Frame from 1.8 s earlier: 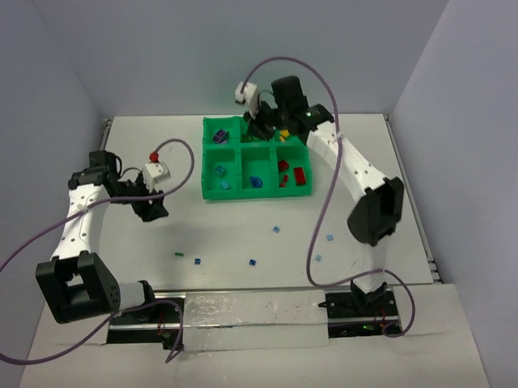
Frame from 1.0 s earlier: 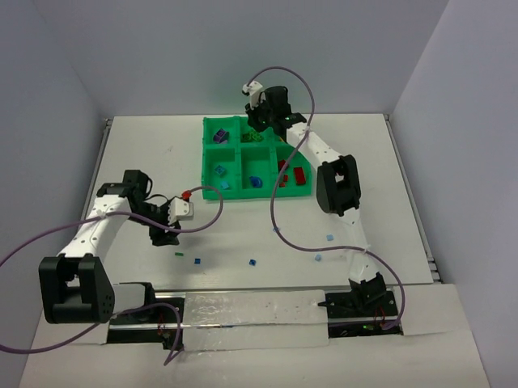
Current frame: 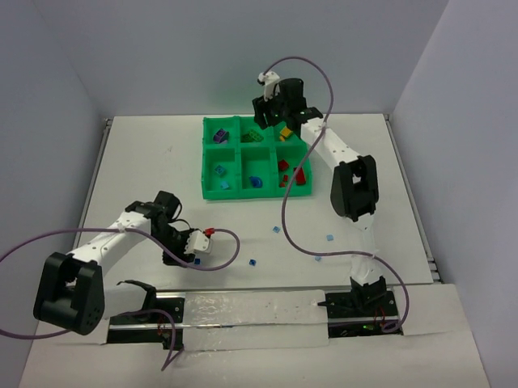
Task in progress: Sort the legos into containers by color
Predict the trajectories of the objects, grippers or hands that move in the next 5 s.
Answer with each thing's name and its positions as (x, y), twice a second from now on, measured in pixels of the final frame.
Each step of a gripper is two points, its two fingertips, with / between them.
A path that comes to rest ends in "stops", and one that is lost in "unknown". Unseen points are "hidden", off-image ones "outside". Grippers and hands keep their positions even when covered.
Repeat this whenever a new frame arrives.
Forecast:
robot's left gripper: (191, 254)/(187, 267) (184, 249)/(182, 262) (182, 248)/(181, 256) (183, 249)/(182, 250) (222, 152)/(222, 153) (252, 115)/(253, 115) (257, 122)/(258, 123) (253, 118)/(260, 124) (208, 96)/(223, 103) (176, 136)/(190, 141) (155, 169)/(169, 175)
robot's right gripper: (255, 120)/(267, 113) (266, 121)/(279, 113) (268, 124)/(282, 117) (273, 128)/(286, 121) (301, 129)/(322, 121) (314, 155)/(334, 144) (316, 166)/(334, 154) (314, 178)/(330, 164) (287, 221)/(292, 198) (261, 251)/(249, 230) (252, 265)/(242, 255)

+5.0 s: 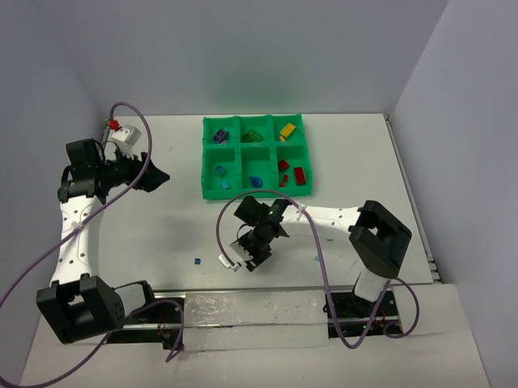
small dark blue lego: (253, 262) hidden hidden hidden hidden hidden (248, 186) stops
robot's left gripper: (155, 169)/(169, 175) (155, 173)/(169, 181) (155, 174)/(169, 181) (155, 174)/(169, 182) (166, 184)/(177, 197) (188, 219)/(191, 236) (195, 247)/(194, 265) (199, 249)/(199, 267) (199, 254)/(198, 271) (202, 257)/(201, 265) (217, 233)/(217, 236)
robot's right gripper: (252, 265)/(242, 255) (256, 268)/(246, 261) (255, 268)/(250, 265) (253, 253)/(250, 250) (247, 164)/(247, 160) (250, 172)/(250, 168) (248, 174)/(252, 162) (252, 150)/(260, 135) (262, 154)/(270, 139) (266, 153)/(275, 139) (278, 157)/(288, 144)

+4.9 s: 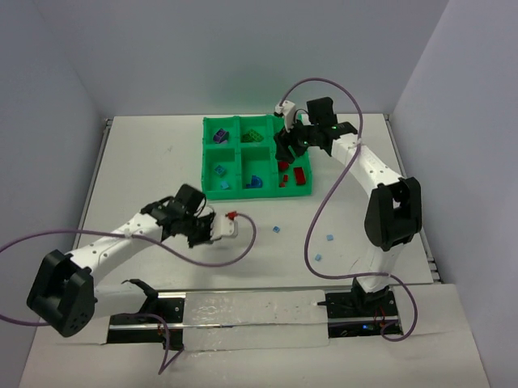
robot's left gripper: (213, 239)/(213, 242) (260, 168)/(261, 171) (260, 150)/(262, 152) (255, 150)/(262, 159) (239, 130)/(252, 145) (225, 128)/(240, 142) (222, 131)/(237, 144) (218, 133)/(235, 147) (218, 133)/(235, 146) (210, 131)/(228, 144) (161, 124)/(185, 130)
robot's right gripper: (276, 157)/(286, 144) (300, 163)/(313, 150) (308, 179)/(324, 162) (309, 200)/(319, 183) (327, 233)/(333, 219) (333, 249)/(335, 232) (329, 240)/(326, 224) (331, 243)/(326, 229) (330, 243)/(328, 235) (327, 237)/(326, 233) (259, 182)/(259, 178)

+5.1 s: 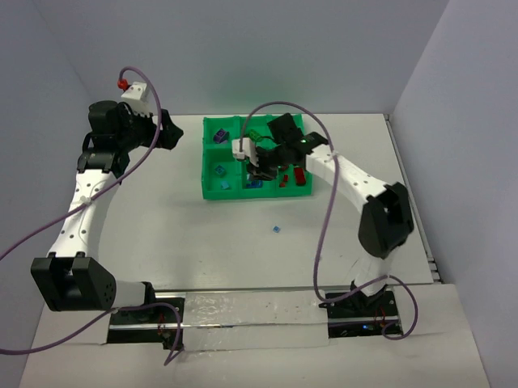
robot's left gripper: (157, 126)/(182, 131) (153, 133)/(177, 136) (153, 136)/(177, 138) (158, 135)/(181, 139) (166, 141)/(189, 146) (165, 141)/(188, 147) (164, 143)/(187, 149) (164, 143)/(187, 149) (164, 143)/(187, 149) (164, 143)/(187, 149) (161, 146)/(184, 149)
robot's right gripper: (249, 179)/(249, 175) (222, 165)/(223, 161) (219, 170)/(223, 159) (284, 180)/(287, 168) (330, 247)/(329, 234) (321, 264)/(322, 251) (312, 263)/(315, 252) (312, 261)/(317, 250) (318, 263)/(321, 254) (316, 259)/(317, 255) (259, 189)/(261, 185)

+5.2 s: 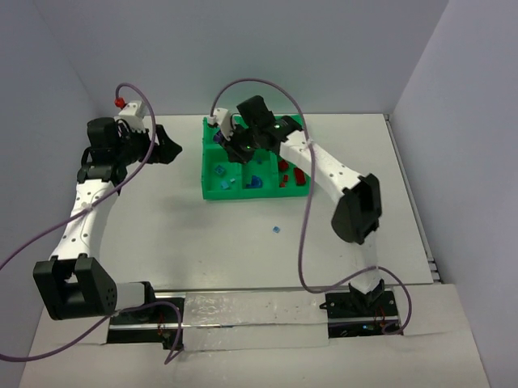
robot's left gripper: (158, 145)/(180, 147) (156, 148)/(178, 150) (162, 149)/(182, 156) (235, 181)/(240, 203) (277, 220)/(269, 240) (283, 225)/(277, 236) (279, 228)/(276, 235) (277, 230)/(275, 234) (226, 150)/(227, 153) (211, 153)/(214, 155) (215, 165)/(219, 167)
robot's right gripper: (230, 161)/(231, 157) (211, 170)/(215, 162) (212, 167)/(222, 151) (293, 143)/(315, 128) (317, 163)/(339, 151) (320, 164)/(343, 152) (320, 165)/(342, 152) (320, 165)/(342, 152) (316, 165)/(338, 153) (312, 160)/(332, 152) (312, 156)/(333, 148)

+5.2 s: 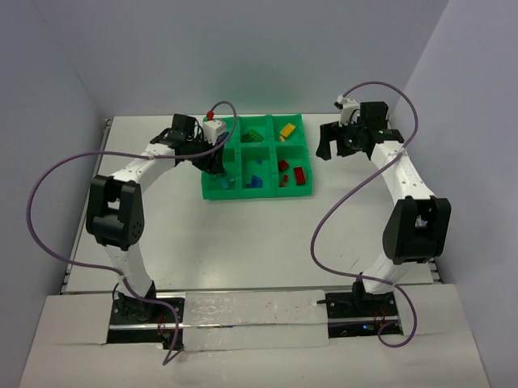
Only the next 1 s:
robot's left gripper: (214, 165)/(224, 171) (200, 158)/(220, 167) (138, 159)/(163, 156)
robot's right gripper: (317, 153)/(339, 147) (326, 146)/(349, 141) (337, 165)/(362, 160)

